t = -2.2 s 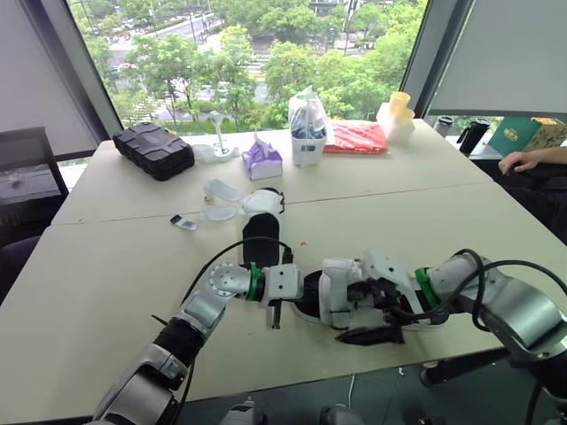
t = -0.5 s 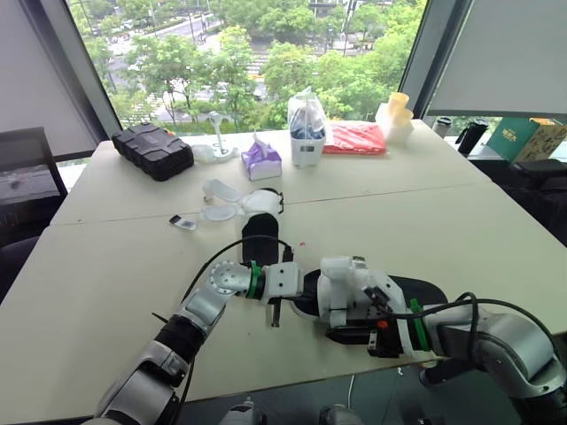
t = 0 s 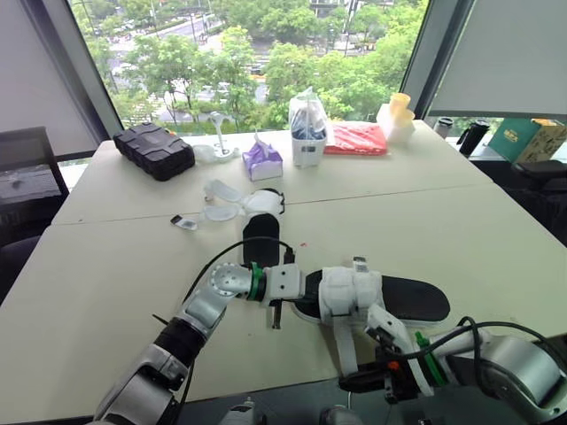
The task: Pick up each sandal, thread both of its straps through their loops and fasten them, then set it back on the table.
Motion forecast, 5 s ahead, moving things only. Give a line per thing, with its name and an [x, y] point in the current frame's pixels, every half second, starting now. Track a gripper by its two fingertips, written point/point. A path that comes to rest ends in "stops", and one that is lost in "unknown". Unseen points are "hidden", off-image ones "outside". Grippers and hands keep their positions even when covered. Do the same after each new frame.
right gripper: [340, 380]/[338, 384] [343, 382]/[342, 387] [336, 330]/[336, 336] [327, 287]/[324, 299] [328, 246]/[313, 267] [318, 256]/[313, 267] [308, 253]/[309, 257] [315, 244]/[316, 247] [321, 247]/[321, 251] [325, 253]/[325, 258] [346, 215]/[342, 239]

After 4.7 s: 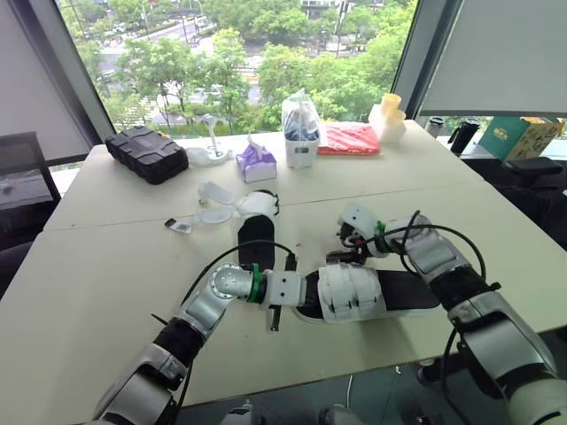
white sandal with black footbed: [367, 292] [367, 292] [366, 292] [360, 286] [360, 258] [371, 241] [380, 228] stops
left gripper: [327, 290]/[327, 297] [325, 290]/[325, 297] [310, 287]/[310, 292] [291, 270]/[290, 274] [276, 245]/[276, 248] [263, 234]/[264, 237] [254, 223]/[255, 226] [258, 212]/[261, 218] [261, 200]/[263, 213] [263, 194]/[265, 205] [276, 200]/[276, 206]
right gripper: [327, 256]/[327, 260] [357, 211]/[352, 240] [366, 250]/[371, 274] [338, 253]/[346, 271] [337, 236]/[339, 243] [351, 212]/[353, 220] [366, 198]/[365, 212] [374, 216]/[363, 250] [353, 219]/[341, 261] [347, 219]/[334, 261] [355, 216]/[340, 257]

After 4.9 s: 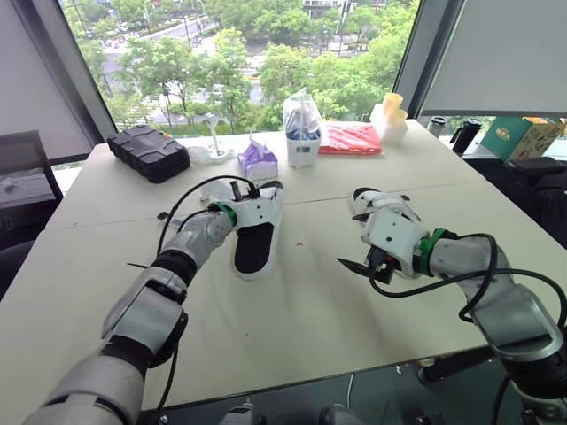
white sandal with black footbed: [254, 228] [278, 265] [273, 289] [269, 289] [266, 289] [264, 289] stops
left gripper: [268, 190]/[269, 197] [306, 237]/[303, 243] [305, 270]/[300, 277] [294, 257]/[285, 277] [261, 238]/[260, 259] [250, 236]/[252, 250] [260, 249]/[256, 255] [251, 244]/[241, 256] [263, 234]/[253, 252] [227, 213]/[211, 228] [218, 191]/[206, 206]
right gripper: [352, 218]/[337, 259] [366, 207]/[351, 249] [367, 212]/[352, 253] [359, 222]/[346, 260] [341, 253]/[336, 269] [321, 280]/[321, 286] [306, 293]/[306, 300] [302, 292]/[302, 299] stops

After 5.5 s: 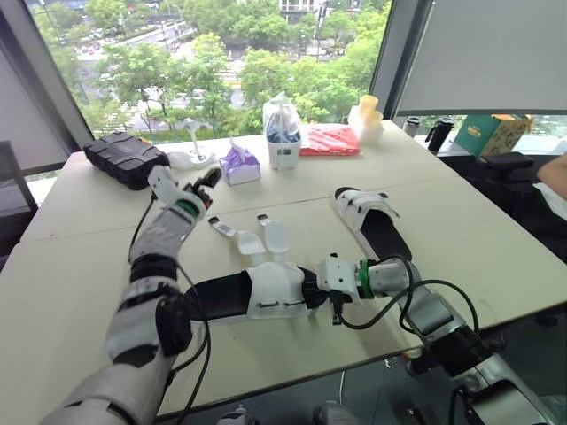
left gripper: [220, 169]/[214, 186] [233, 221]/[221, 243] [252, 237]/[238, 258] [256, 245]/[244, 260] [260, 252]/[250, 262] [261, 248]/[252, 257] [256, 228]/[247, 243] [252, 207]/[243, 229] [240, 198]/[235, 209] [276, 187]/[273, 192] [302, 281]/[297, 287]

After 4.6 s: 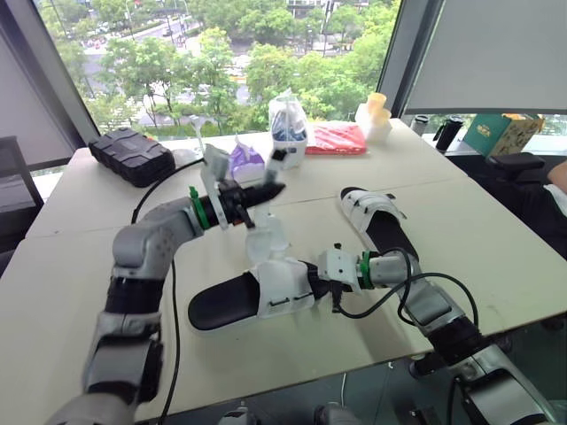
left gripper: [285, 185]/[283, 189] [306, 305]/[300, 311] [325, 236]/[299, 290] [305, 213]/[298, 273] [300, 225]/[298, 277] [297, 244]/[298, 287] [295, 264]/[298, 296] [296, 270]/[302, 295] [298, 273]/[307, 290] [297, 301]/[299, 314] [297, 329]/[291, 337]

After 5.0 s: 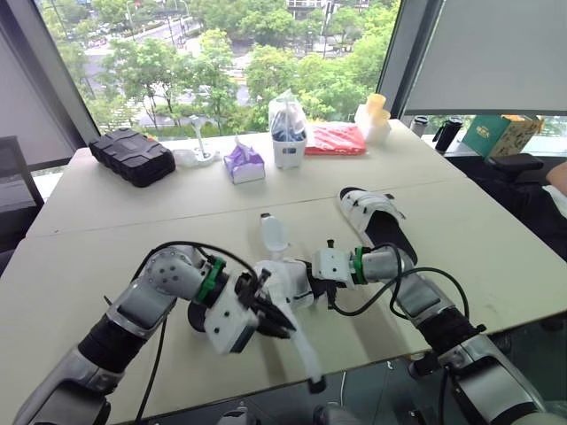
left gripper: [297, 329]/[291, 337] [293, 307]/[290, 315] [290, 285]/[289, 293] [282, 263]/[283, 275] [294, 260]/[295, 294] [302, 266]/[307, 286] [301, 270]/[311, 290] [292, 306]/[295, 325] [290, 336]/[283, 348] [277, 367]/[270, 379] [282, 310]/[279, 322]

